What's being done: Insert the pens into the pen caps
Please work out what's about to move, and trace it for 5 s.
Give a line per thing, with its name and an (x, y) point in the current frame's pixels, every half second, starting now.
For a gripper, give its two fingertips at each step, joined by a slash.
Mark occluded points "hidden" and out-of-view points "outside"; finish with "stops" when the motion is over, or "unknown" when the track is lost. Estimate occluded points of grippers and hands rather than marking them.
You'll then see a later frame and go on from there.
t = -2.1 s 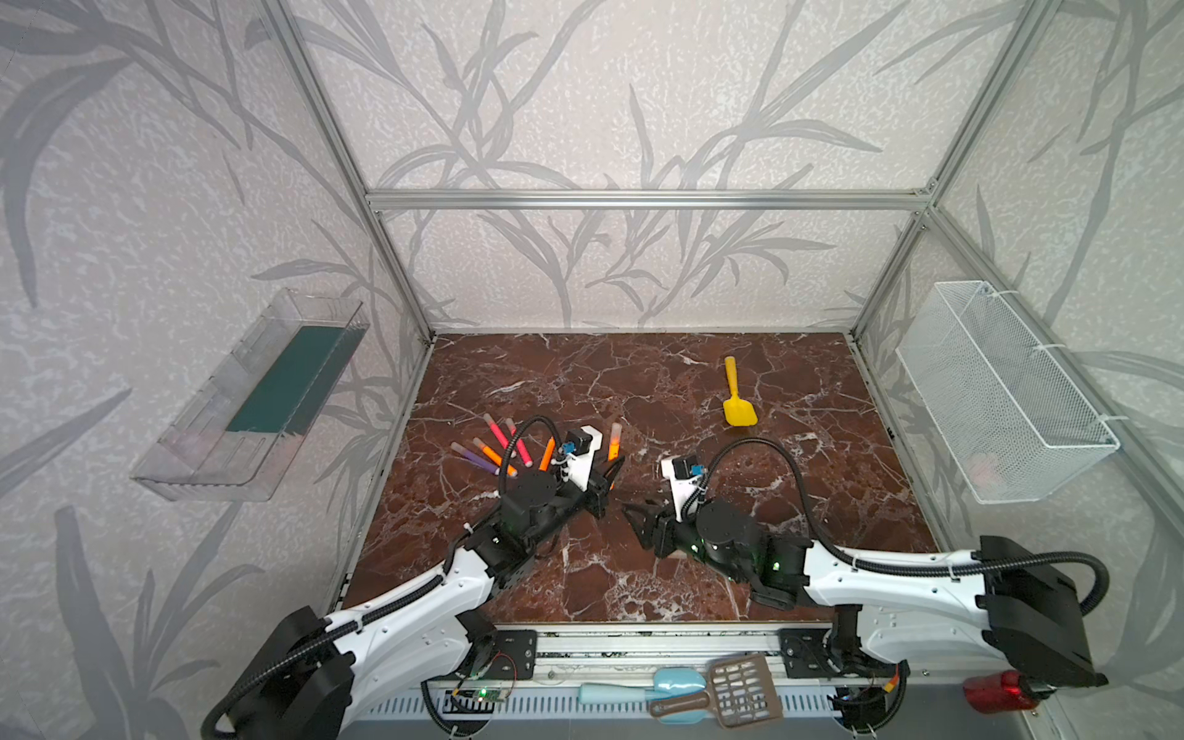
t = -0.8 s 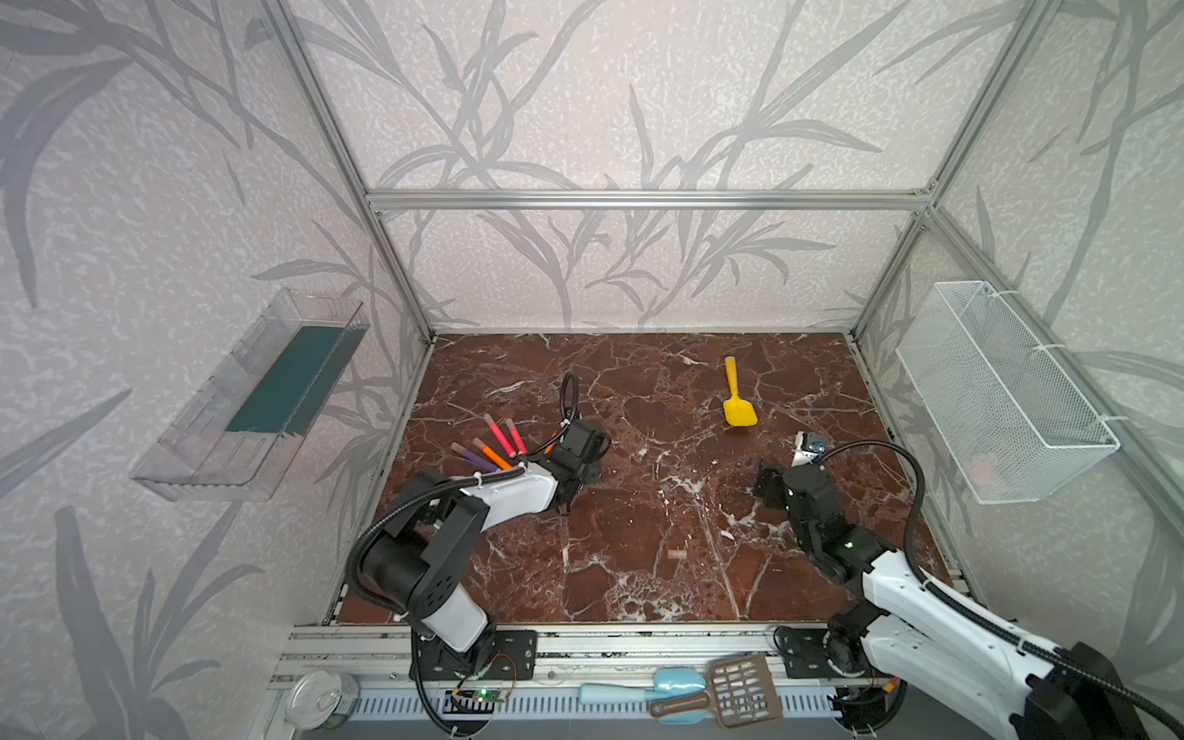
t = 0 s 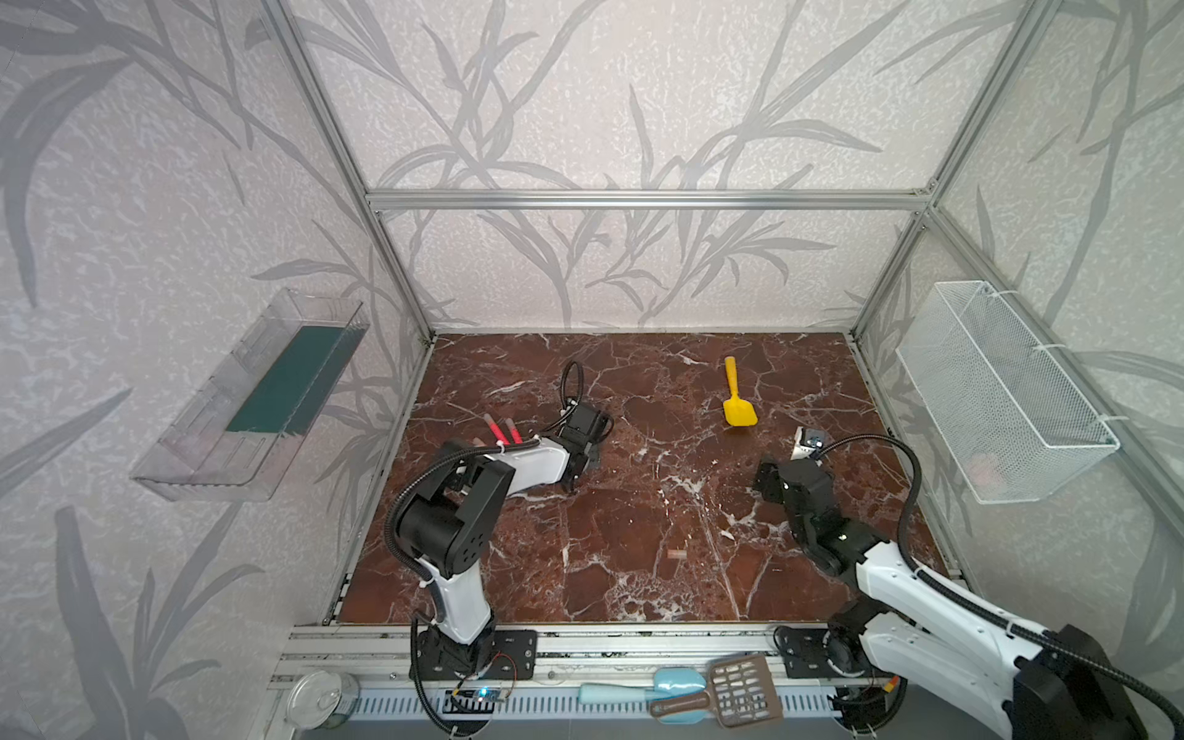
left gripper: (581, 459)/(596, 461) (579, 457)/(596, 459) (569, 453)/(590, 454) (561, 455)/(582, 457) (554, 459)/(575, 461) (547, 463)/(568, 465) (561, 466)/(579, 468) (562, 466)/(581, 468) (571, 466)/(587, 469) (612, 477)/(625, 482) (654, 488)/(664, 495)
right gripper: (753, 483)/(766, 466) (754, 483)/(767, 466) (756, 481)/(769, 465) (757, 481)/(770, 464) (757, 481)/(770, 464) (757, 481)/(770, 464) (757, 481)/(770, 464) (757, 481)/(770, 464) (750, 482)/(764, 466) (719, 489)/(734, 476) (687, 496)/(705, 486)

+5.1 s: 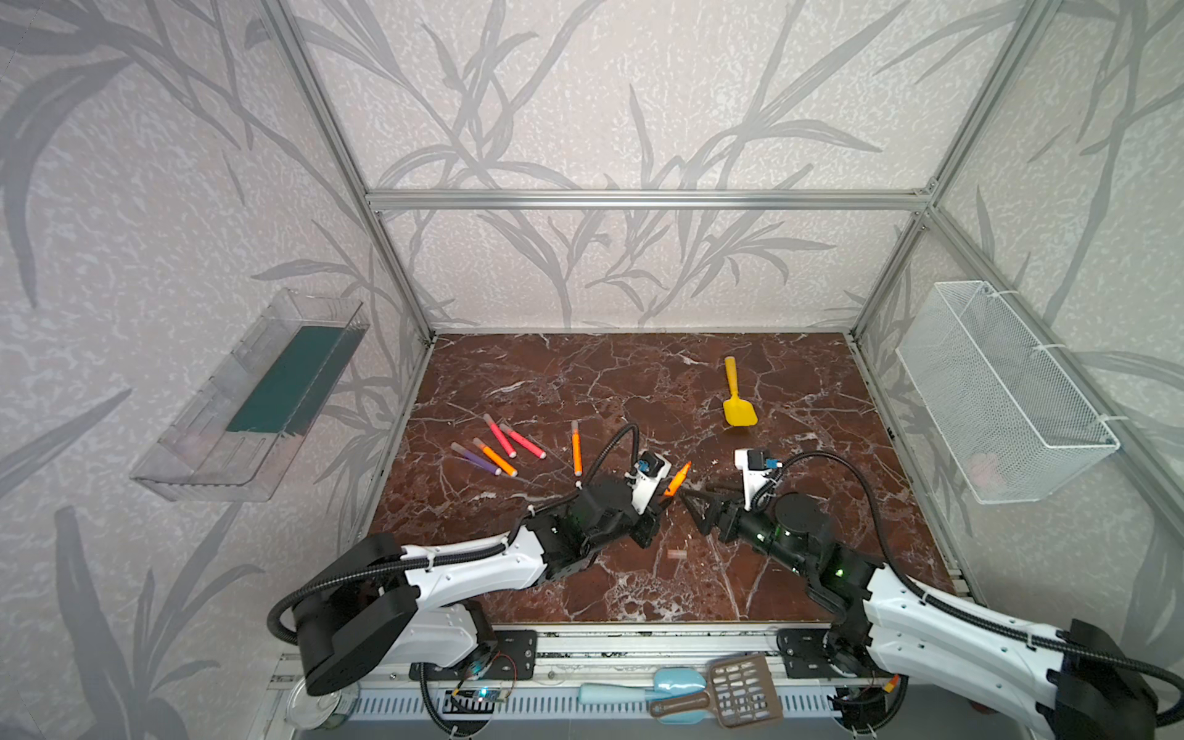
orange pen: (672, 488) (684, 494) (684, 494) (681, 492) (677, 491) (672, 490) hidden hidden hidden (590, 475) (583, 477)
left gripper: (662, 490)/(672, 498) (677, 494)/(684, 503) (677, 494)/(686, 503) (674, 492)/(683, 502) (670, 491)/(680, 500) (666, 490)/(677, 498) (607, 483)/(620, 487) (594, 487)/(607, 488) (590, 487)/(603, 488) (586, 488)/(599, 490) (576, 486)/(589, 488)
right gripper: (681, 498)/(699, 488) (683, 498)/(701, 485) (686, 494)/(699, 485) (683, 494)/(696, 483) (679, 495)/(693, 484) (675, 496)/(690, 485) (666, 536)/(681, 529) (668, 566)/(679, 555) (633, 555)/(644, 544) (615, 531)/(625, 521) (615, 523)/(624, 514)

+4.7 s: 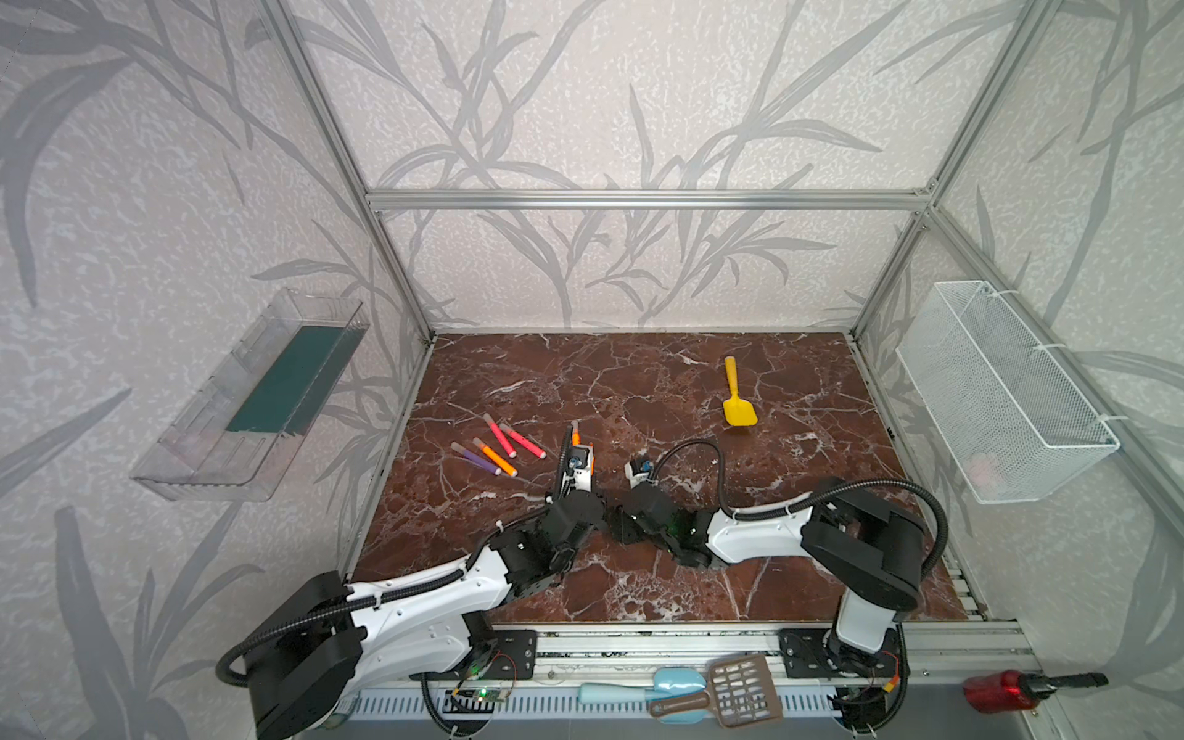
orange pen: (590, 475) (579, 477) hidden hidden (596, 483) (611, 487) (627, 492) stops
left gripper: (583, 488)/(596, 490) (572, 485)/(585, 487) (567, 483)/(580, 485) (566, 483)/(579, 485) (584, 488)/(598, 490) (605, 492)/(620, 494) (622, 494)/(637, 496) stops
right gripper: (607, 522)/(616, 512) (620, 524)/(629, 514) (615, 524)/(625, 514) (607, 518)/(617, 509) (644, 505)/(652, 497) (652, 475)/(659, 468) (642, 445)/(649, 440) (632, 443)/(639, 437) (626, 446)/(633, 441) (622, 450)/(629, 444) (618, 455)/(625, 450)

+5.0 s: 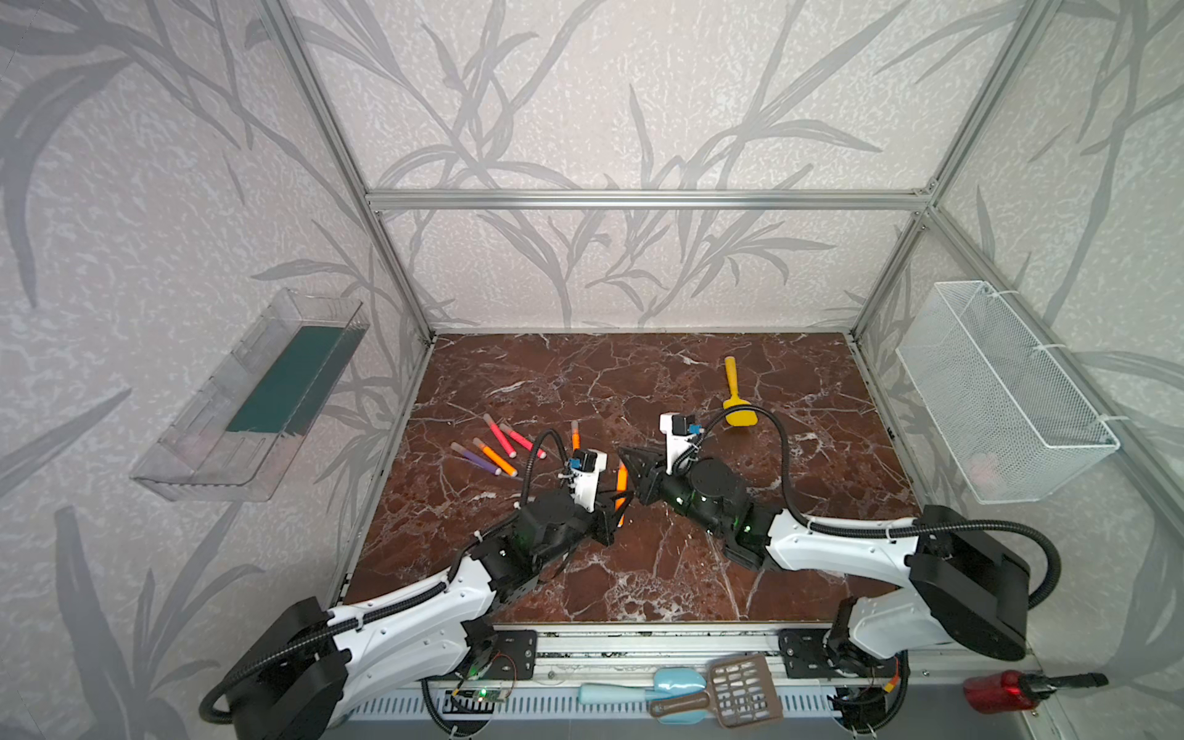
orange pen: (620, 492) (623, 484) (627, 480) (626, 483) (625, 476) (624, 462) (623, 448) hidden hidden (586, 494) (586, 494)
translucent pen cap: hidden hidden (630, 447) hidden hidden hidden (627, 424) hidden hidden hidden (586, 468)
left gripper: (614, 492)/(631, 496) (618, 485)/(634, 487) (621, 481)/(638, 483) (620, 483)/(637, 487) (618, 478)/(635, 481) (616, 466)/(633, 469) (614, 455)/(631, 457) (605, 477)/(620, 480) (591, 483)/(608, 487) (565, 467)/(588, 470) (461, 476)/(502, 468)
right gripper: (618, 455)/(625, 450) (631, 456)/(641, 448) (630, 448)/(640, 441) (625, 445)/(635, 440) (633, 450)/(645, 445) (650, 456)/(663, 453) (666, 462)/(681, 461) (724, 454)/(741, 448) (758, 450)/(776, 441) stops

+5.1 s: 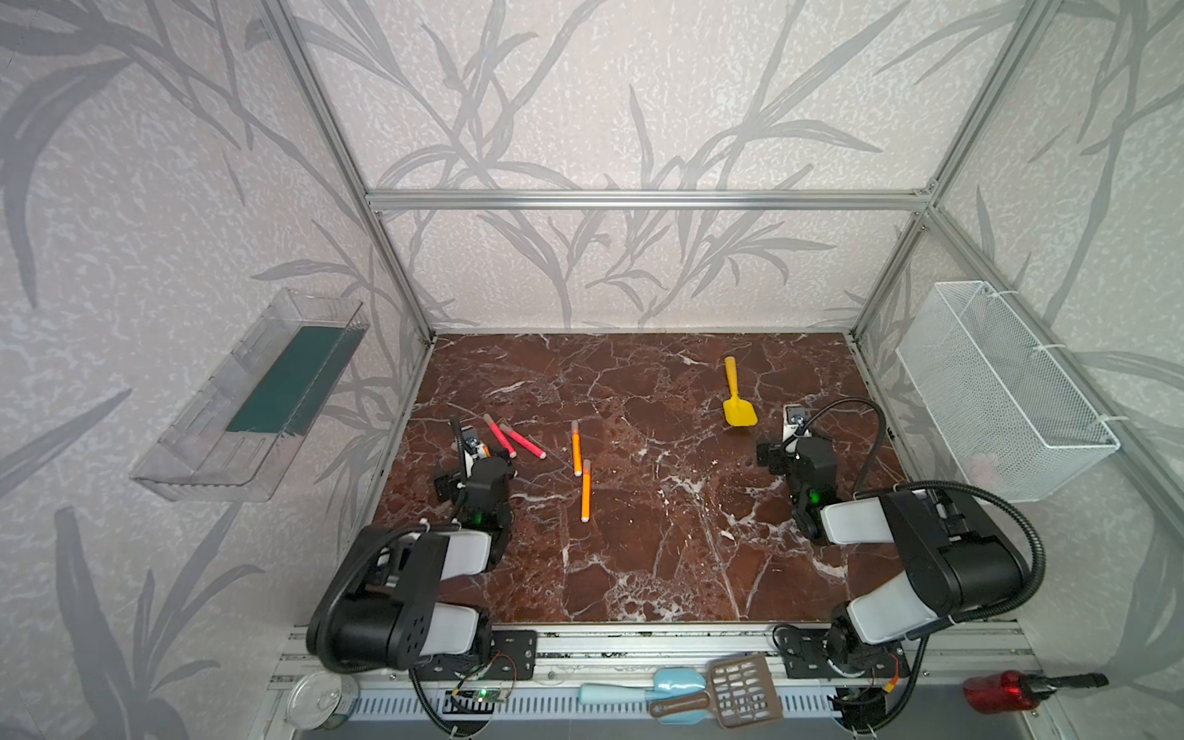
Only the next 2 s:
left gripper: (440, 477)/(485, 468) (443, 462)/(497, 450) (446, 450)/(507, 435) stops

